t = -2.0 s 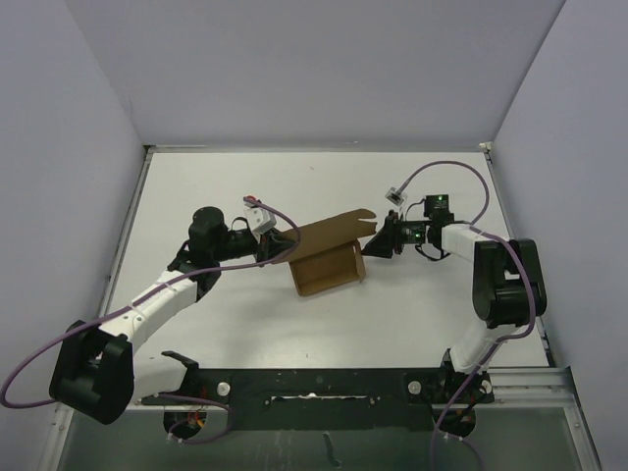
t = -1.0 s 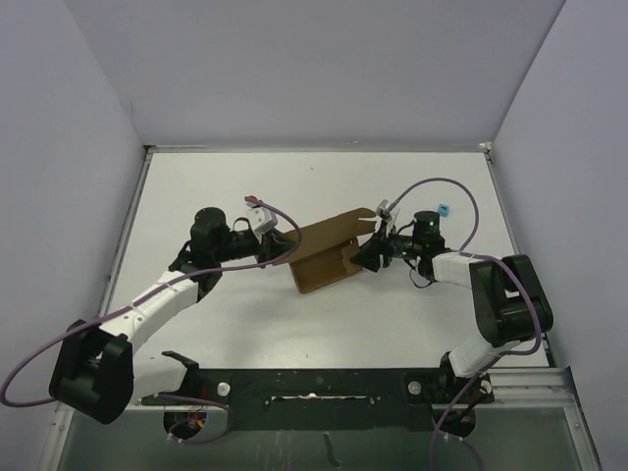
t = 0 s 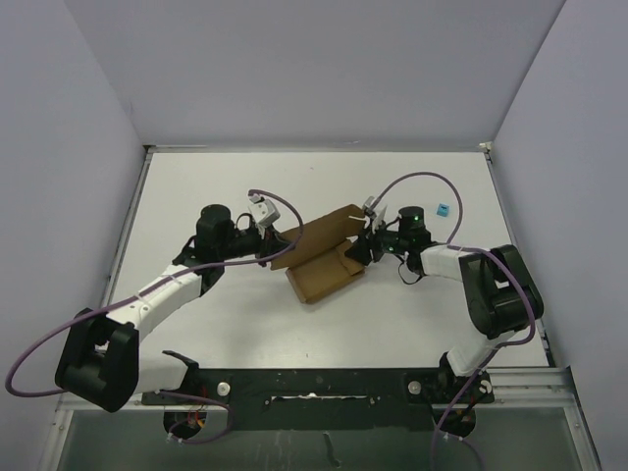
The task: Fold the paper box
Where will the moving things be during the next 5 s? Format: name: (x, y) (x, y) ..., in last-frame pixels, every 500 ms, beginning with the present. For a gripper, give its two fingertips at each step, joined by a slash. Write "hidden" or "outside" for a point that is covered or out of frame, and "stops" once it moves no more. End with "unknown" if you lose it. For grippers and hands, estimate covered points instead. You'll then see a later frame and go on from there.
robot's right gripper: (345, 253)/(352, 245) (342, 253)/(348, 245) (346, 250)/(351, 243) (350, 248)/(352, 246) (350, 248)/(353, 244) (350, 248)/(352, 245) (346, 253)/(353, 243) (353, 254)/(363, 235) (382, 234)/(393, 211) (373, 245)/(380, 218) (368, 248)/(374, 221)

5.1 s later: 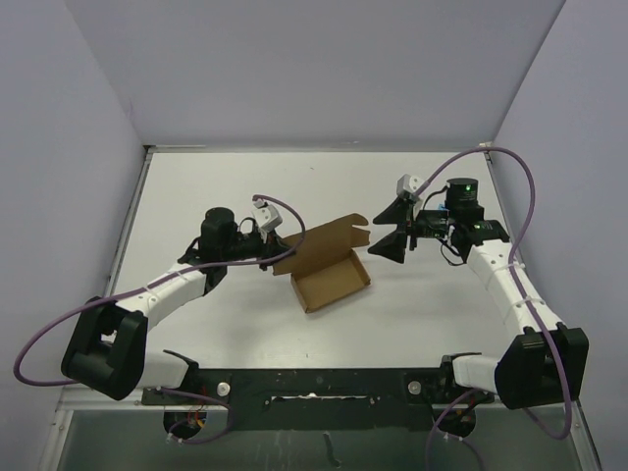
robot's left gripper: (295, 249)/(296, 251) (290, 248)/(290, 249) (290, 244)/(290, 245) (290, 246)/(291, 248) (289, 242)/(292, 250) (289, 239)/(294, 248) (291, 239)/(296, 248) (292, 242)/(297, 250) (295, 244)/(299, 251) (295, 244)/(299, 251) (279, 225)/(296, 246)
robot's right gripper: (368, 248)/(374, 221) (372, 245)/(378, 219) (382, 240)/(390, 215) (394, 234)/(404, 210) (396, 234)/(407, 207) (393, 220)/(404, 192) (361, 243)/(363, 208) (347, 242)/(343, 207) (336, 240)/(331, 209) (327, 235)/(326, 228) (337, 234)/(336, 232)

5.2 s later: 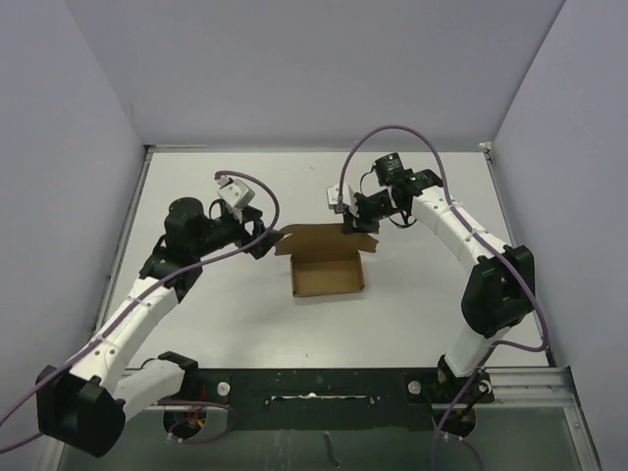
brown cardboard box: (327, 257) (326, 260) (325, 259) (324, 258) (323, 259) (323, 259) (322, 258) (320, 252) (320, 248) (319, 244) (318, 235)
robot's left gripper: (262, 213)/(283, 233) (237, 246)/(260, 253) (238, 261)/(250, 262) (257, 257)/(263, 258) (247, 245)/(267, 253) (266, 244)/(285, 255) (278, 245)/(280, 246) (277, 243)/(278, 244) (276, 243)/(277, 244) (275, 243)/(277, 244) (277, 230)/(279, 230)
robot's right gripper: (343, 232)/(342, 229) (344, 235)/(343, 233) (343, 233)/(343, 230) (342, 233)/(342, 231) (340, 233)/(340, 230) (339, 234)/(339, 231) (339, 233)/(339, 231) (349, 238)/(349, 210) (364, 228)/(371, 205) (356, 221)/(357, 220) (351, 210)/(352, 208)

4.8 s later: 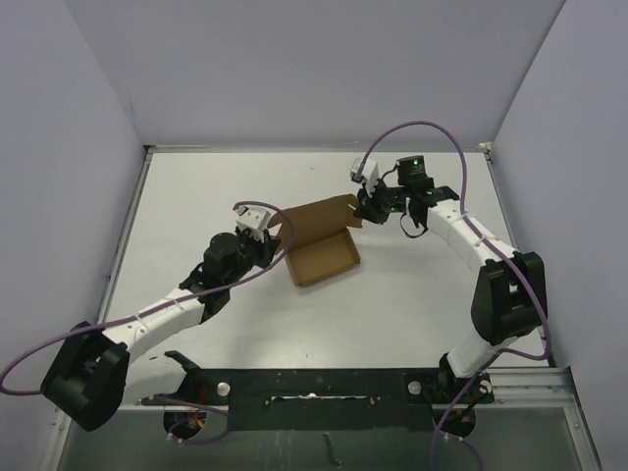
brown cardboard box: (319, 239) (318, 231) (320, 231) (319, 235) (322, 238) (324, 242) (324, 244) (320, 231) (313, 224) (316, 229) (318, 235)
robot's left gripper: (279, 238)/(280, 239) (278, 224)/(280, 224) (283, 225)/(285, 225) (282, 226)/(284, 226) (286, 230)/(287, 230) (288, 235)/(290, 235) (288, 237)/(290, 237) (281, 228)/(283, 228) (276, 218)/(278, 218) (279, 223)/(281, 223) (280, 232)/(282, 232)
robot's right gripper: (354, 214)/(355, 213) (352, 210)/(354, 208) (353, 210)/(355, 209) (351, 216)/(353, 215) (352, 219)/(353, 219) (354, 227)/(356, 226) (352, 228)/(355, 227) (342, 212)/(344, 211) (337, 208)/(340, 207) (339, 215)/(342, 214) (340, 224)/(343, 223)

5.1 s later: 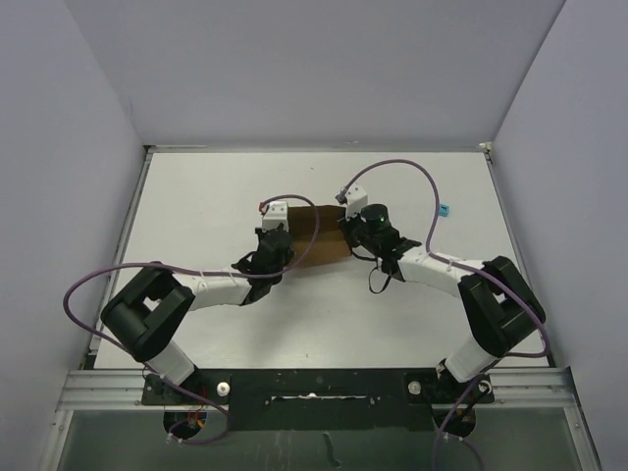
brown cardboard box: (318, 235) (316, 242) (313, 249) (313, 253) (312, 253) (312, 253) (311, 254) (316, 254) (318, 260) (318, 268) (318, 271)
robot's left gripper: (280, 233)/(282, 233) (277, 232)/(293, 233) (259, 228)/(288, 233) (278, 224)/(298, 243) (291, 231)/(306, 249) (297, 236)/(299, 238) (300, 238)/(301, 239) (303, 242)/(305, 243) (311, 253)/(312, 254) (314, 273)/(315, 274) (317, 277)/(319, 279)
robot's right gripper: (341, 226)/(344, 224) (338, 229)/(341, 228) (337, 231)/(340, 229) (338, 233)/(340, 231) (337, 233)/(340, 231) (337, 234)/(339, 232) (336, 241)/(346, 233) (360, 252)/(367, 241) (350, 274)/(350, 270) (358, 267)/(359, 261) (357, 258)/(359, 251)

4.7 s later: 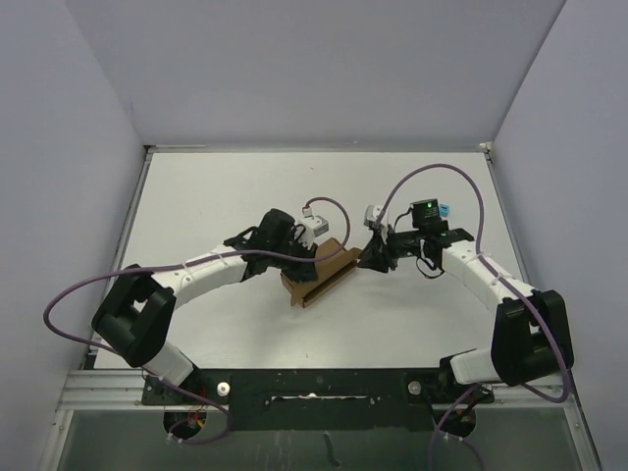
robot's left gripper: (316, 277)/(317, 278) (316, 279)/(320, 281) (316, 279)/(318, 281) (316, 281)/(318, 282) (317, 280)/(319, 281) (315, 280)/(318, 282) (312, 276)/(320, 281) (313, 271)/(324, 277) (292, 253)/(302, 257) (278, 263)/(291, 263) (262, 279)/(280, 271)
robot's right gripper: (358, 264)/(359, 257) (358, 256)/(360, 249) (343, 288)/(343, 286) (331, 297)/(330, 295) (323, 290)/(322, 288) (341, 287)/(338, 278) (358, 277)/(354, 252) (355, 248)/(355, 231) (355, 252)/(356, 249) (354, 250)/(357, 243) (337, 244)/(344, 237)

